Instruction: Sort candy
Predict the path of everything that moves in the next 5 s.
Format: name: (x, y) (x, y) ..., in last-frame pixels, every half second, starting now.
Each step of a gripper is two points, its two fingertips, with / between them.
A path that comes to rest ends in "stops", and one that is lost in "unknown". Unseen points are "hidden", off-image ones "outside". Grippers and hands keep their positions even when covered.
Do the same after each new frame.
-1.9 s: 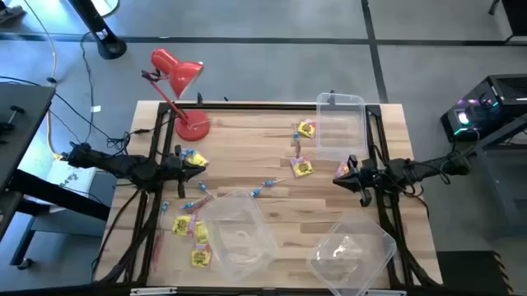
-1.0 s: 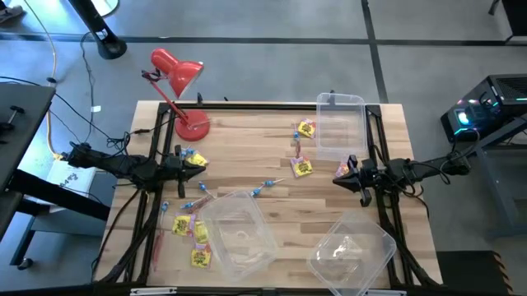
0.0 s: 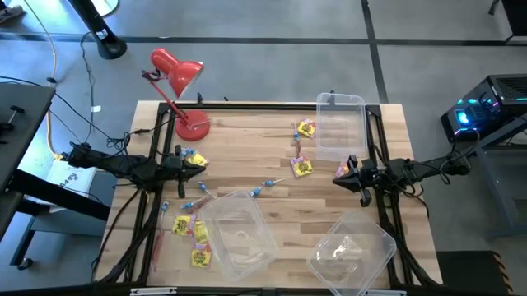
clear plastic container: (238, 234) (238, 234) (238, 234) (238, 234) (238, 234) (238, 234) (238, 234) (239, 234) (238, 230) (227, 210) (224, 191)
blue lollipop: (205, 189) (205, 189) (205, 189) (205, 189) (205, 189) (205, 189) hidden hidden hidden (200, 186) (196, 182)
robot's left gripper: (206, 169)/(206, 169) (206, 169)/(206, 169) (206, 169)/(206, 169) (206, 169)/(206, 169) (182, 134)/(182, 134) (198, 121)/(198, 121) (231, 113)/(231, 113) (230, 186)/(230, 186) (229, 204)/(229, 204) (222, 183)/(222, 183) (226, 146)/(226, 146)
robot's right gripper: (334, 182)/(334, 182) (334, 182)/(334, 182) (333, 182)/(333, 182) (333, 182)/(333, 182) (334, 182)/(333, 182) (335, 169)/(335, 169) (382, 120)/(382, 120) (373, 125)/(373, 125) (353, 120)/(353, 120) (346, 120)/(346, 120) (346, 120)/(346, 120)

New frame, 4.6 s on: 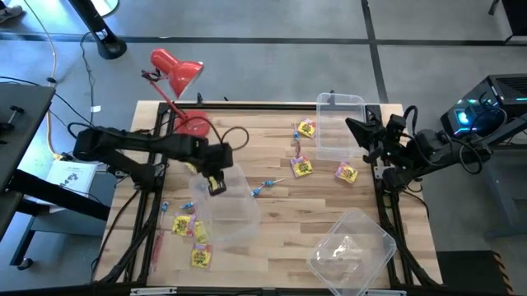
clear plastic container: (225, 206) (223, 188) (222, 170) (225, 164) (228, 160) (232, 157) stops
blue lollipop: (200, 186) (196, 181) (191, 176) stops
robot's left gripper: (222, 178)/(222, 178) (228, 137)/(228, 137) (235, 146)/(235, 146) (179, 174)/(179, 174) (195, 163)/(195, 163) (207, 128)/(207, 128) (233, 140)/(233, 140) (256, 148)/(256, 148) (267, 145)/(267, 145) (263, 161)/(263, 161) (258, 168)/(258, 168)
robot's right gripper: (346, 120)/(346, 120) (346, 120)/(346, 120) (346, 119)/(346, 119) (347, 116)/(347, 116) (347, 117)/(347, 117) (347, 117)/(347, 117) (346, 118)/(346, 118) (346, 118)/(346, 118) (323, 137)/(323, 137) (300, 181)/(300, 181) (333, 244)/(333, 244)

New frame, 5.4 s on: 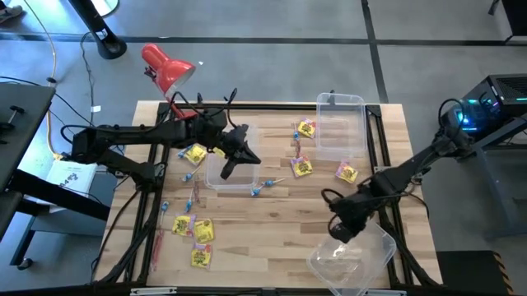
clear plastic container: (232, 157) (232, 157) (232, 157) (232, 157) (232, 157) (232, 157) (232, 157) (225, 157) (216, 157) (210, 157) (209, 157)
clear plastic container: (351, 254) (334, 232) (317, 209) (309, 199) (309, 199) (309, 199) (306, 196) (300, 183) (294, 169) (280, 152) (280, 139)
yellow candy packet: (301, 167) (301, 167) (301, 167) (301, 167) (301, 167) (301, 167) (301, 167) (294, 161) (286, 155) stops
blue lollipop: (273, 183) (273, 183) (273, 183) (273, 183) (273, 183) (273, 183) (273, 183) hidden hidden (266, 173) (265, 173)
robot's left gripper: (260, 163)/(260, 163) (254, 164)/(254, 164) (257, 152)/(257, 152) (246, 162)/(246, 162) (262, 165)/(262, 165) (282, 166)/(282, 166) (281, 172)/(281, 172) (271, 181)/(271, 181) (262, 176)/(262, 176) (255, 151)/(255, 151) (255, 136)/(255, 136)
robot's right gripper: (344, 240)/(344, 240) (315, 199)/(315, 199) (300, 175)/(300, 175) (320, 165)/(320, 165) (328, 194)/(328, 194) (343, 220)/(343, 220) (338, 213)/(338, 213) (323, 184)/(323, 184) (309, 161)/(309, 161) (302, 149)/(302, 149) (302, 133)/(302, 133)

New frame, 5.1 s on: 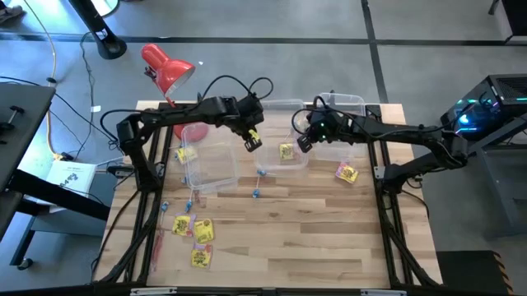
clear plastic container: (280, 136) (274, 135) (266, 135) (260, 138) stops
robot's left gripper: (254, 135)/(254, 135) (245, 131)/(245, 131) (238, 125)/(238, 126) (227, 118)/(229, 120) (256, 127)/(256, 127) (275, 155)/(275, 155) (273, 150)/(273, 150) (276, 150)/(276, 150) (281, 135)/(281, 135) (267, 117)/(267, 117) (257, 131)/(257, 131)
robot's right gripper: (301, 132)/(301, 132) (291, 132)/(291, 132) (288, 129)/(288, 129) (288, 125)/(288, 125) (304, 127)/(305, 127) (337, 193)/(337, 193) (344, 190)/(350, 182) (344, 185)/(351, 178) (345, 195)/(345, 195) (337, 155)/(337, 154) (340, 133)/(344, 131)

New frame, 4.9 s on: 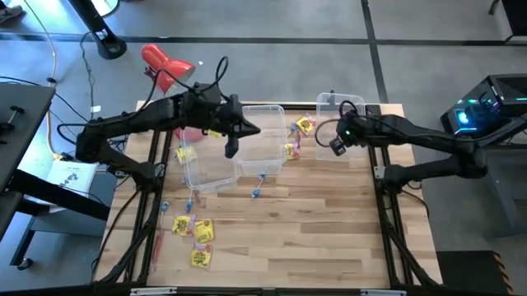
clear plastic container: (341, 127) (341, 127) (343, 131) (348, 141) stops
yellow candy packet: hidden (327, 142) (329, 145) (331, 155) stops
yellow candy packet: (306, 125) (306, 125) (306, 125) (306, 125) (306, 125) (306, 125) (306, 125) (306, 125) (306, 125) (310, 123) (316, 118)
robot's left gripper: (259, 131)/(259, 131) (249, 132)/(249, 132) (249, 136)/(249, 136) (246, 139)/(246, 139) (242, 130)/(242, 130) (242, 128)/(242, 128) (241, 124)/(241, 124) (242, 119)/(242, 119) (243, 120)/(243, 120) (243, 121)/(243, 121) (236, 111)/(236, 111)
robot's right gripper: (341, 134)/(344, 132) (344, 137)/(346, 136) (361, 153)/(361, 153) (364, 169)/(364, 169) (348, 138)/(348, 138) (305, 106)/(305, 106) (298, 94)/(298, 94) (301, 112)/(302, 111) (304, 120)/(311, 117) (305, 125)/(306, 124) (303, 106)/(303, 106)

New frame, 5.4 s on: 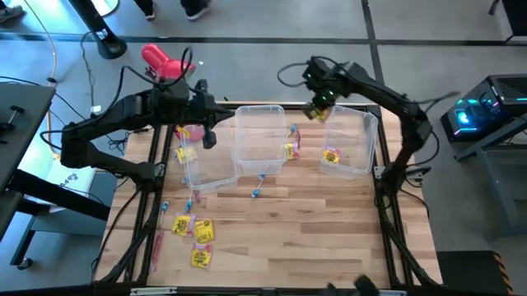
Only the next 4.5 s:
yellow candy packet: (321, 114) (345, 141) (344, 149) (340, 151) stops
yellow candy packet: (288, 151) (288, 151) (288, 151) (288, 151) (288, 151) (288, 151) (289, 147) (296, 134) (319, 120) (337, 134)
robot's left gripper: (234, 114)/(234, 114) (237, 121)/(237, 121) (237, 121)/(237, 121) (239, 118)/(239, 118) (239, 118)/(239, 118) (238, 116)/(238, 116) (238, 115)/(238, 115) (238, 115)/(238, 115) (239, 114)/(239, 114) (225, 126)/(225, 126)
robot's right gripper: (319, 106)/(319, 106) (347, 136)/(348, 136) (334, 133)/(342, 131) (299, 122)/(303, 117) (296, 146)/(296, 139) (295, 151)/(294, 144) (295, 148)/(295, 148) (302, 132)/(302, 132) (330, 119)/(330, 119) (347, 136)/(347, 136)

